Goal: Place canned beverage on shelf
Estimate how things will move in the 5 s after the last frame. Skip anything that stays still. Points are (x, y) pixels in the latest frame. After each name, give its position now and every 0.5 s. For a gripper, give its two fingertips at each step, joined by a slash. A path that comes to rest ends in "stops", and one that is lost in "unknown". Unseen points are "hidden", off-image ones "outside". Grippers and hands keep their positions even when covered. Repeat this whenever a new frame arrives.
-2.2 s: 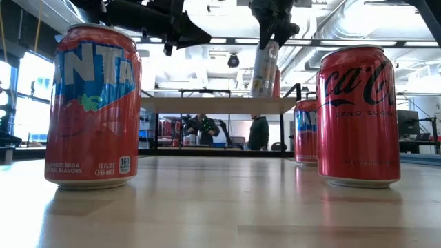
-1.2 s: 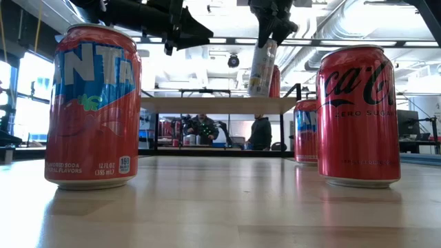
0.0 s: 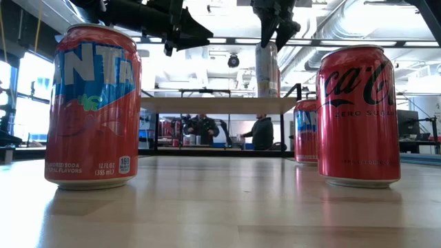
slim silver can: (267, 71) (267, 70) (267, 70) (267, 70) (267, 71) (267, 72) (266, 72) (261, 73) (257, 74) (254, 74) (251, 75)
robot's left gripper: (210, 41)/(213, 36) (210, 42)/(213, 37) (198, 34)/(199, 32) (181, 69)/(181, 69) (197, 94)/(197, 94) (201, 99)/(201, 99) (208, 66)/(208, 66) (213, 61)/(213, 61) (212, 60)/(212, 60) (210, 61)/(210, 61) (209, 62)/(209, 62)
robot's right gripper: (264, 48)/(275, 54) (271, 29)/(277, 37) (305, 23)/(306, 25) (300, 68)/(300, 68) (300, 83)/(300, 83) (302, 85)/(302, 85) (287, 76)/(287, 76) (263, 89)/(263, 89) (272, 83)/(272, 83) (260, 85)/(260, 85) (258, 91)/(258, 91)

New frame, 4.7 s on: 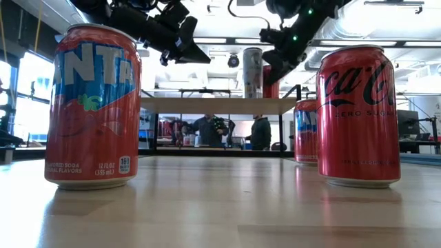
slim silver can: (253, 74) (250, 75) (246, 76) (243, 77) (241, 78) stops
robot's right gripper: (268, 85)/(268, 85) (252, 90)/(252, 90) (250, 89)/(250, 89) (250, 84)/(250, 84) (249, 82)/(249, 82) (244, 77)/(244, 77) (239, 81)/(239, 81) (244, 79)/(244, 79) (242, 81)/(242, 81) (246, 60)/(246, 60) (253, 63)/(253, 63)

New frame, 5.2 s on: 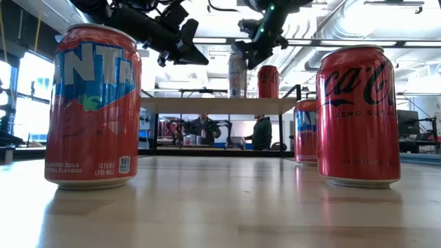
red Fanta can: (310, 132) (310, 132) (310, 132) (309, 132) (308, 132) (307, 132) (284, 95) (234, 46) (201, 60) (198, 73) (198, 74)
robot's left gripper: (208, 63)/(208, 63) (207, 65)/(207, 65) (216, 53)/(216, 53) (220, 39)/(220, 39) (219, 44)/(219, 44) (218, 46)/(218, 46) (214, 35)/(214, 35) (183, 27)/(183, 27) (169, 26)/(169, 26) stops
robot's right gripper: (249, 68)/(249, 68) (254, 63)/(254, 63) (272, 55)/(272, 55) (306, 76)/(307, 78) (307, 97)/(311, 99) (300, 108)/(304, 108) (276, 60)/(279, 69) (223, 9)/(228, 19) (194, 41)/(197, 47) (191, 51)/(195, 56) (193, 47)/(198, 50)

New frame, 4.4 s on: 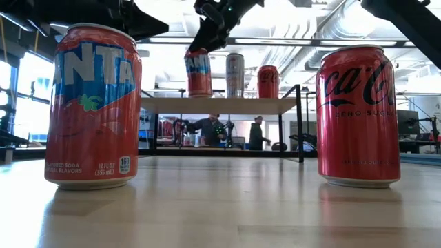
red Fanta can: (198, 73) (198, 74) (198, 74) (198, 74) (200, 75) (202, 80) (203, 82) stops
robot's left gripper: (169, 28)/(169, 28) (169, 27)/(169, 27) (169, 28)/(169, 28) (184, 61)/(184, 61) (198, 76)/(198, 76) (198, 80)/(198, 80) (192, 85)/(192, 85) (188, 81)/(188, 81) (197, 79)/(197, 79) (207, 87)/(207, 87) (200, 81)/(200, 81)
robot's right gripper: (191, 51)/(195, 56) (192, 52)/(197, 56) (205, 31)/(205, 33) (207, 45)/(207, 45) (246, 41)/(246, 41) (258, 39)/(258, 39) stops

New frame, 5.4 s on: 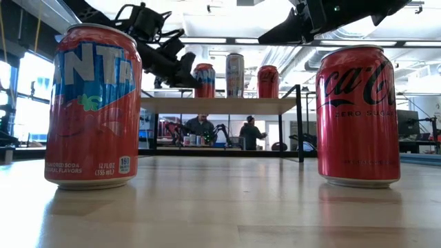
robot's left gripper: (200, 86)/(200, 86) (168, 30)/(168, 30) outside outside outside outside outside outside outside outside outside
robot's right gripper: (258, 41)/(258, 41) (259, 41)/(259, 41) (256, 33)/(256, 33) (255, 27)/(255, 27) (255, 30)/(255, 30) (260, 42)/(260, 42) (262, 46)/(262, 46) (263, 48)/(263, 48) stops

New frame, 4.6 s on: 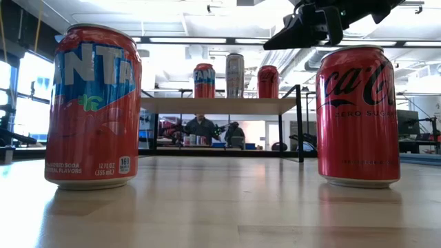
blue Red Bull can: hidden hidden hidden (158, 108) (168, 127) (168, 127) (172, 127) (176, 127) (176, 127) (176, 126) (175, 123)
robot's left gripper: outside outside (89, 53)/(90, 50) (159, 84)/(151, 85) (175, 101)/(162, 103) (174, 100)/(159, 103) (182, 89)/(170, 92) (175, 70)/(175, 67) (163, 75)/(176, 70) (171, 93)/(184, 92) (177, 98)/(189, 98)
robot's right gripper: (263, 47)/(263, 47) (266, 46)/(266, 46) (268, 45)/(268, 45) (269, 47)/(269, 47) (264, 37)/(264, 37) (264, 37)/(264, 37) (263, 37)/(263, 37) (262, 37)/(262, 37) (258, 28)/(258, 28) stops

